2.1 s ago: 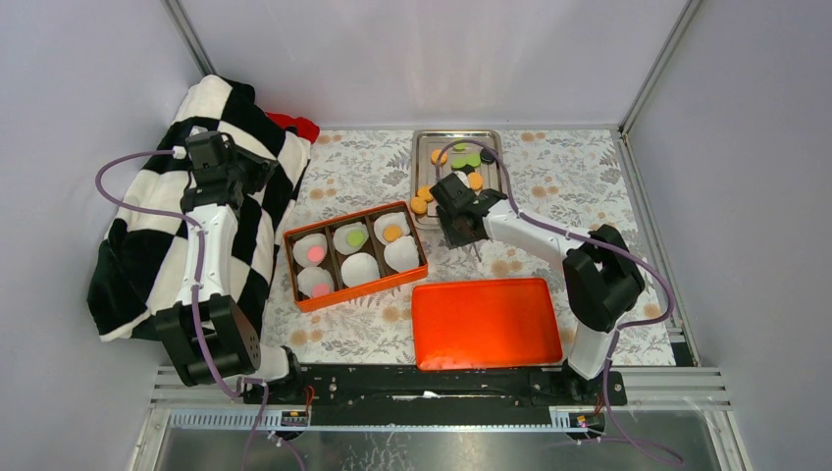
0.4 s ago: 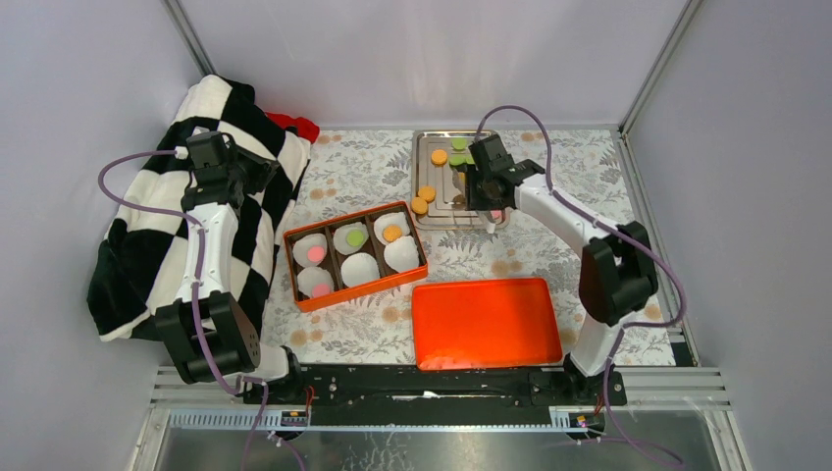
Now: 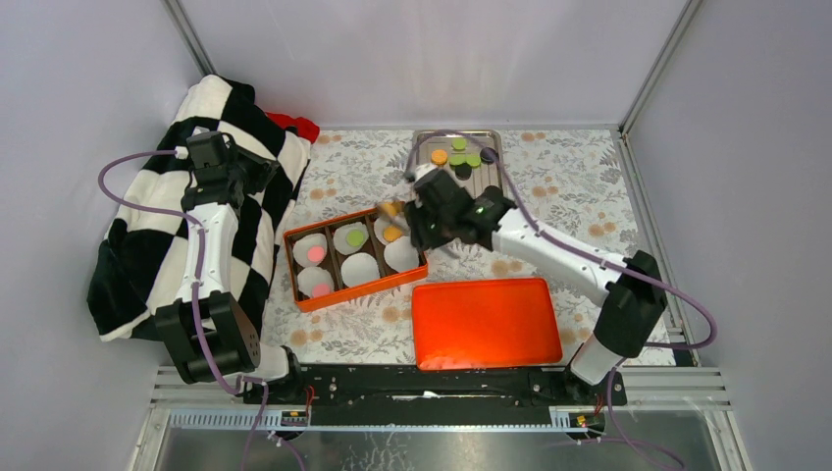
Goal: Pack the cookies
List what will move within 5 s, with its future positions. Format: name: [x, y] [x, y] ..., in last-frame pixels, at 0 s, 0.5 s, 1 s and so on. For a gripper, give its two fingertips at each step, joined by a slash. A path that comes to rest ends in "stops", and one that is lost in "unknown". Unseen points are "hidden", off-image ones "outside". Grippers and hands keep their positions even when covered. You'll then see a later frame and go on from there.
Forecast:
metal tongs: [422, 233] [405, 268] [397, 283] [420, 258] [447, 228] [500, 262] [537, 300] [537, 306] [539, 307] [539, 307] [530, 295]
round orange cookie: [390, 208] [369, 251] [359, 271] stops
robot's left gripper: [274, 167]/[277, 161] [274, 167]/[277, 161] [273, 169]/[278, 160] [275, 169]/[280, 160] [278, 168]/[283, 159] [284, 167]/[289, 158] [287, 167]/[292, 158] [303, 167]/[308, 159] [306, 167]/[313, 159] [311, 167]/[317, 158] [317, 167]/[323, 159]
robot's right gripper: [414, 242]/[427, 237] [397, 282]/[408, 272] [392, 292]/[405, 282] [391, 283]/[404, 272] [426, 231]/[442, 222] [470, 227]/[490, 222] [476, 232]/[498, 229] [504, 259]/[526, 258] [515, 253]/[536, 255] [524, 265]/[543, 267] [531, 260]/[531, 260]

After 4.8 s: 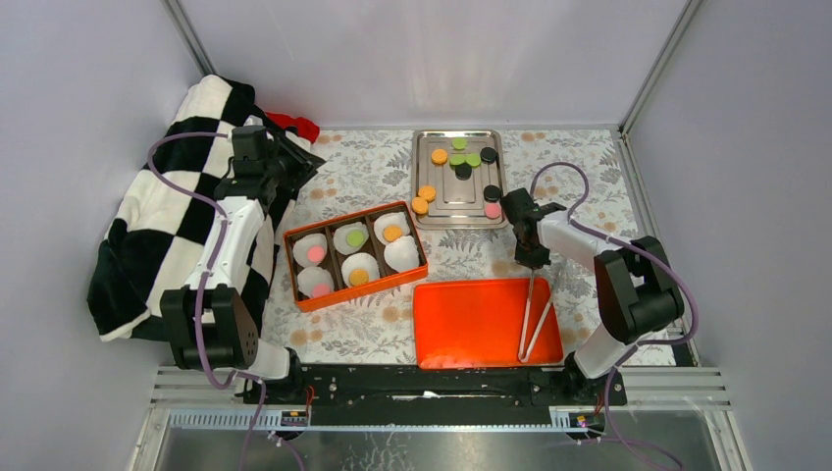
metal tongs: [538, 306] [508, 267] [481, 242] [470, 237] [467, 235] [466, 235] [467, 237] [468, 224] [469, 210] [470, 196] [475, 195]
robot's right gripper: [535, 266]/[535, 266] [506, 225]/[506, 225] [462, 212]/[462, 212] [445, 204]/[460, 201] [462, 215]/[486, 210] [462, 252]/[490, 247] [465, 250]/[473, 248] [472, 235]/[484, 232] [468, 206]/[479, 203] [469, 211]/[481, 209] [470, 204]/[485, 202]

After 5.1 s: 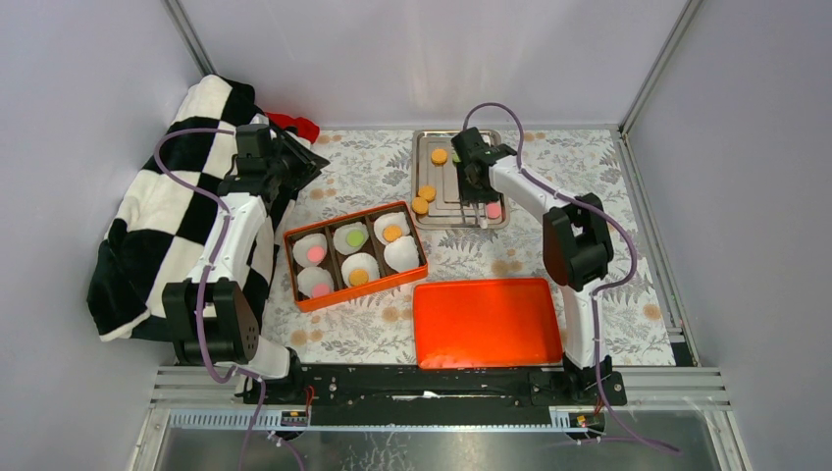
metal tongs: [476, 195] [474, 200] [460, 213] [437, 248] [437, 274] [446, 277] [474, 243] [514, 189] [535, 184] [543, 185] [543, 185]
round black cookie: hidden hidden [444, 194] [409, 224] [405, 251] stops
robot's left gripper: [320, 168]/[327, 160] [320, 168]/[326, 160] [318, 168]/[325, 160] [317, 170]/[323, 162] [317, 170]/[323, 162] [317, 170]/[323, 161] [317, 165]/[322, 159] [348, 171]/[348, 171] [347, 171]/[347, 171] [356, 176]/[359, 174] [381, 190]/[384, 188]
robot's right gripper: [470, 204]/[485, 202] [467, 197]/[476, 197] [460, 211]/[471, 209] [433, 268]/[444, 262] [435, 281]/[448, 275] [445, 292]/[455, 287] [465, 246]/[467, 245] [522, 203]/[526, 203] [525, 199]/[550, 200] [503, 195]/[530, 197] [520, 272]/[547, 277]

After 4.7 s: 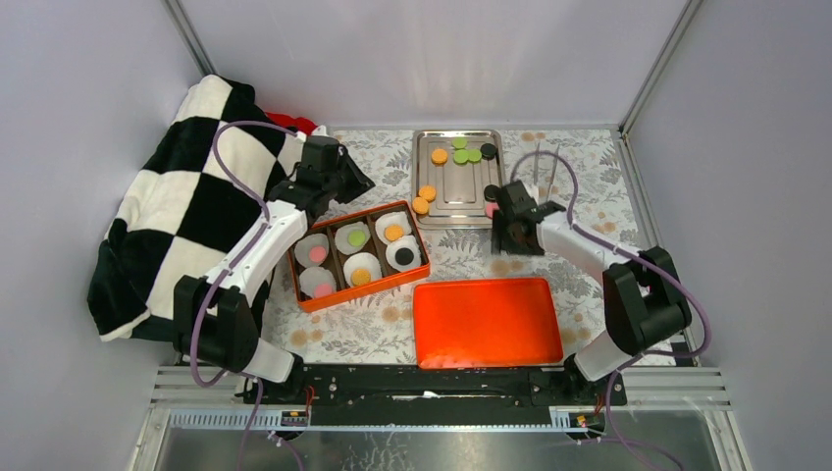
orange compartment box: [358, 255] [358, 255] [358, 253] [358, 251] [358, 251] [351, 246] [344, 232] stops
flat orange lid: [487, 323] [487, 323] [483, 302] [494, 290] [494, 290] [484, 271] [475, 262] [470, 241] [464, 220] [453, 202] [430, 198]
round orange cookie: [360, 277] [360, 277] [361, 274] [361, 272] [361, 272] [360, 257] [356, 246] stops
round black cookie: [404, 256] [404, 256] [403, 252] [403, 249] [403, 248] [393, 227] [384, 215] hidden hidden hidden hidden
robot's left gripper: [369, 185]/[372, 183] [384, 191]/[386, 189] [384, 192]/[387, 190] [385, 193]/[388, 192] [389, 196]/[392, 195] [395, 195]/[398, 194] [392, 196]/[396, 194] [399, 200]/[412, 195] [402, 213]/[416, 209] [381, 206]/[387, 204] [381, 194]/[385, 193]
robot's right gripper: [500, 250]/[527, 252] [522, 284]/[547, 290] [506, 259]/[531, 266] [525, 252]/[550, 258] [541, 260]/[564, 265] [549, 261]/[549, 261] [546, 264]/[546, 264] [557, 232]/[557, 232] [546, 206]/[546, 206] [524, 212]/[524, 212] [495, 215]/[495, 215]

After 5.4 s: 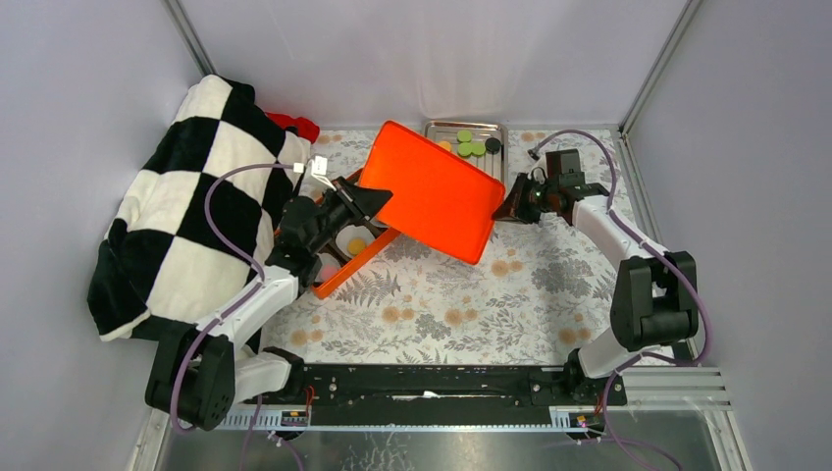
orange compartment box: [343, 232] [343, 232] [343, 232] [343, 232] [343, 232] [343, 232] [343, 232] [343, 232] [358, 241] [387, 258] [391, 259]
flat orange lid: [429, 193] [426, 180] [429, 173] [434, 172] [452, 181] [474, 183] [468, 158] [472, 143] [474, 140] [476, 142] [475, 128]
round orange cookie: [356, 246] [356, 246] [356, 246] [356, 246] [356, 246] [356, 246] [356, 246] [356, 246] [366, 258] [393, 276] [396, 278]
round black cookie: hidden [383, 215] [383, 215] [383, 215] [383, 215] [383, 215] [383, 215] hidden hidden hidden [435, 255]
robot's left gripper: [392, 193]/[393, 192] [397, 168]/[399, 166] [401, 155]/[404, 153] [400, 163]/[402, 161] [370, 107]/[385, 95] [363, 145]/[363, 145] [372, 167]/[372, 167] [398, 200]/[398, 200] [418, 230]/[418, 230] [455, 261]/[455, 261] [440, 237]/[440, 237]
robot's right gripper: [492, 216]/[492, 216] [463, 218]/[479, 213] [436, 235]/[457, 222] [443, 224]/[447, 221] [459, 218]/[463, 216] [470, 188]/[474, 187] [492, 159]/[492, 161] [505, 146]/[503, 148] [509, 144]/[507, 147] [510, 145]/[509, 148] [511, 133]/[509, 135]

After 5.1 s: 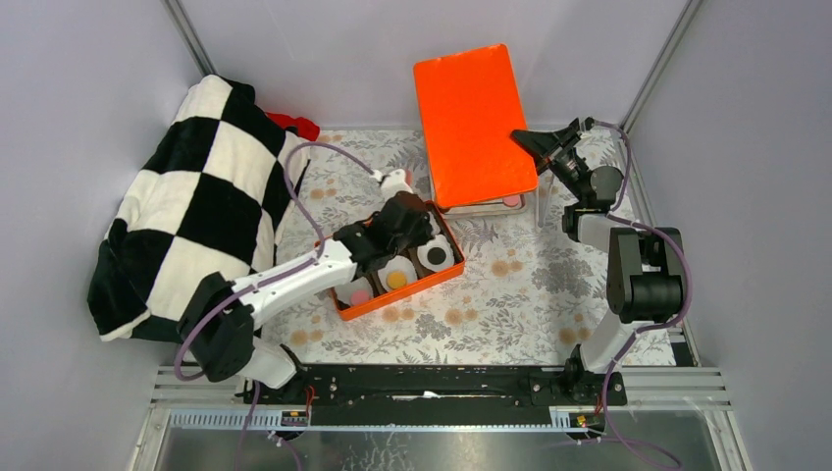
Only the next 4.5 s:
orange compartment box: [391, 259] [391, 259] [387, 258] [374, 245] stops
flat orange lid: [474, 126] [473, 129] [472, 133] [468, 140] [455, 150] [437, 170] [423, 180] [415, 185] [393, 192] [382, 183]
round orange cookie: [397, 278] [397, 278] [393, 277] [376, 265] stops
robot's left gripper: [430, 227]/[430, 227] [341, 240]/[341, 240] [330, 246]/[330, 246] [340, 212]/[340, 212] [336, 196]/[351, 182] [346, 193]/[364, 178] [361, 202]/[368, 195] [369, 201]/[373, 189] [371, 185]/[371, 182] [365, 176]/[366, 175]
robot's right gripper: [511, 132]/[509, 134] [510, 133]/[508, 135] [509, 136]/[507, 138] [504, 142]/[502, 144] [490, 140]/[488, 143] [454, 167]/[453, 170] [455, 166]/[454, 169] [448, 169]/[448, 172] [425, 183]/[424, 186] [431, 161]/[426, 176]

